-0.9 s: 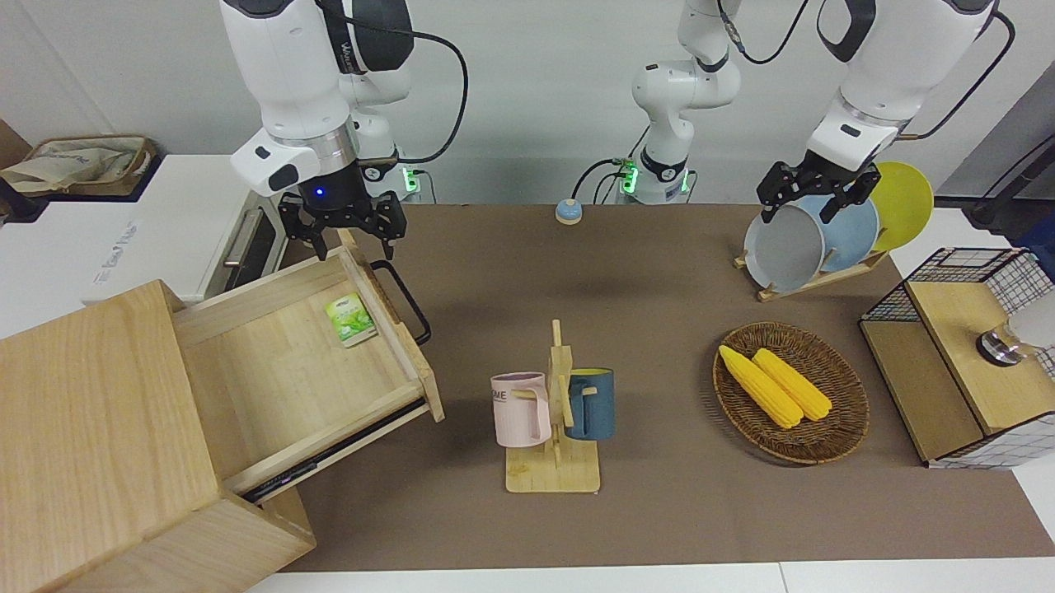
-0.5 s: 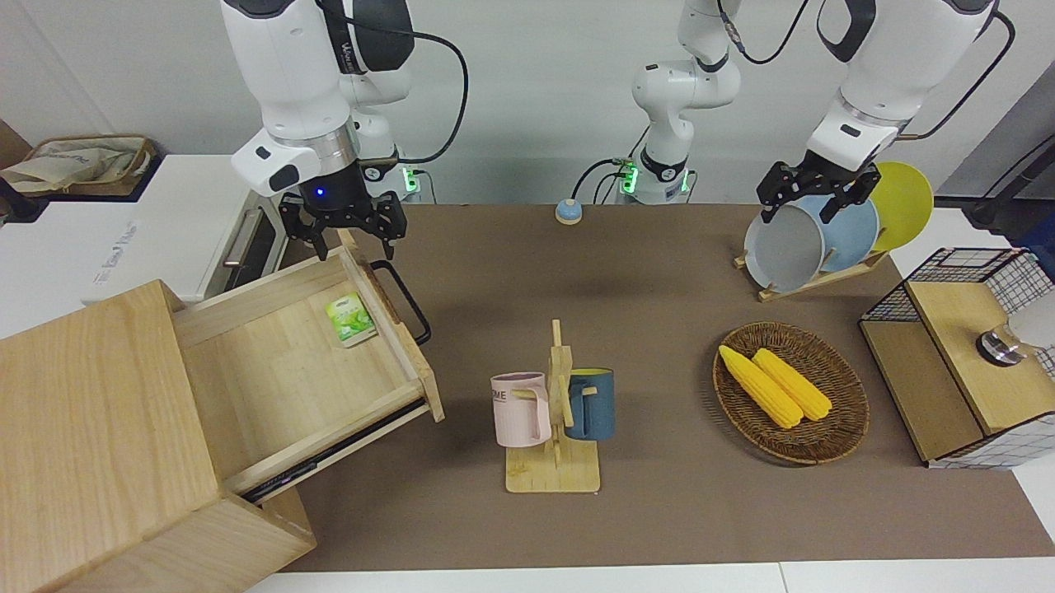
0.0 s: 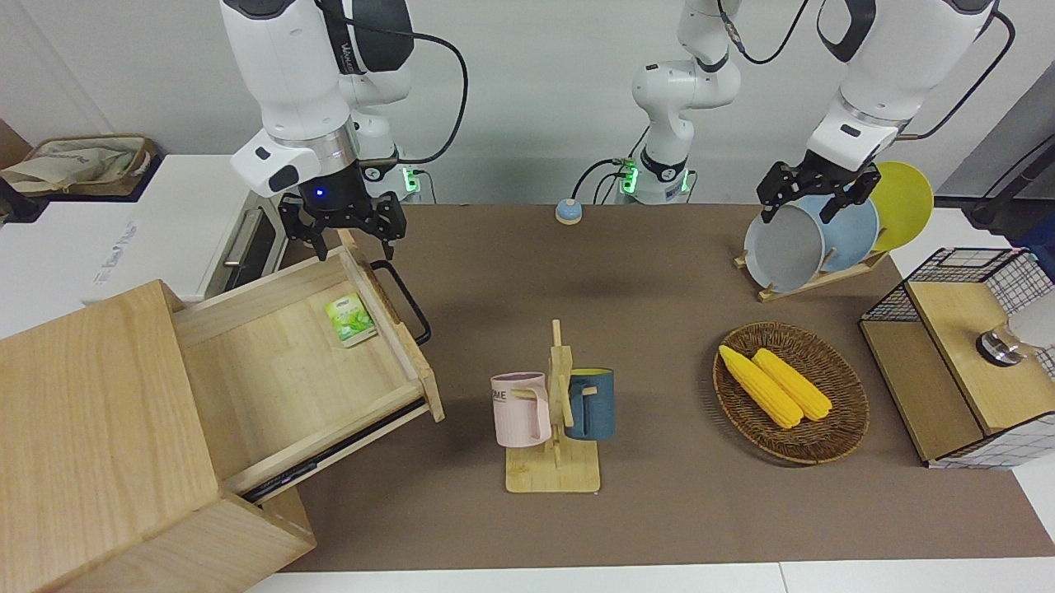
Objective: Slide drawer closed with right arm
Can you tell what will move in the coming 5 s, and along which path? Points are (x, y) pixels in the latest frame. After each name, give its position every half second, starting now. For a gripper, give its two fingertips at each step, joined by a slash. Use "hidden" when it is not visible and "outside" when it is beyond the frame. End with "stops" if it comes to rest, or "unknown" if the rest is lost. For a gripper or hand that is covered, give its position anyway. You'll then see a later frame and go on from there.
wooden drawer with black handle: (302, 367) (302, 367) (302, 367) (302, 367) (302, 367) (302, 367) (302, 367) (302, 367) (302, 367) (290, 373) (262, 387)
small green packet: (349, 320) (349, 320) (349, 320) (349, 320) (349, 320) (349, 320) (349, 320) (349, 320) (349, 320) (338, 325) (310, 337)
left gripper: (321, 259)/(389, 257) (349, 265)/(367, 265) (357, 265)/(363, 265) (371, 262)/(377, 262) (422, 253)/(427, 253) (429, 265)/(434, 265) (433, 280)/(438, 278) (435, 295)/(440, 292) (434, 312)/(439, 308) (421, 326)/(426, 321) (392, 337)/(397, 332)

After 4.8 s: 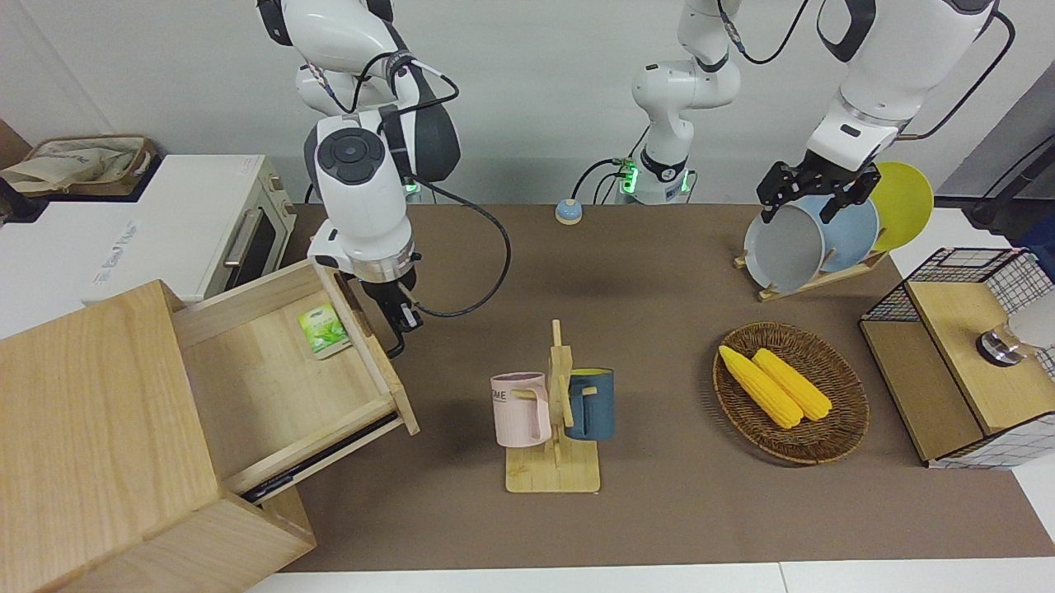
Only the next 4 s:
wooden drawer with black handle: (275, 381) (243, 396) (211, 411) (180, 426) (161, 434) (142, 443) (130, 448) stops
small green packet: (323, 331) (291, 346) (258, 361) (227, 376) hidden hidden hidden hidden hidden
left gripper: (406, 333)/(411, 328) (372, 344)/(377, 339) (338, 355)/(343, 350) (305, 366)/(310, 361) (287, 369)/(292, 364) (268, 372)/(273, 367) (296, 341)/(302, 338) (360, 278)/(367, 278) (359, 262)/(366, 262)

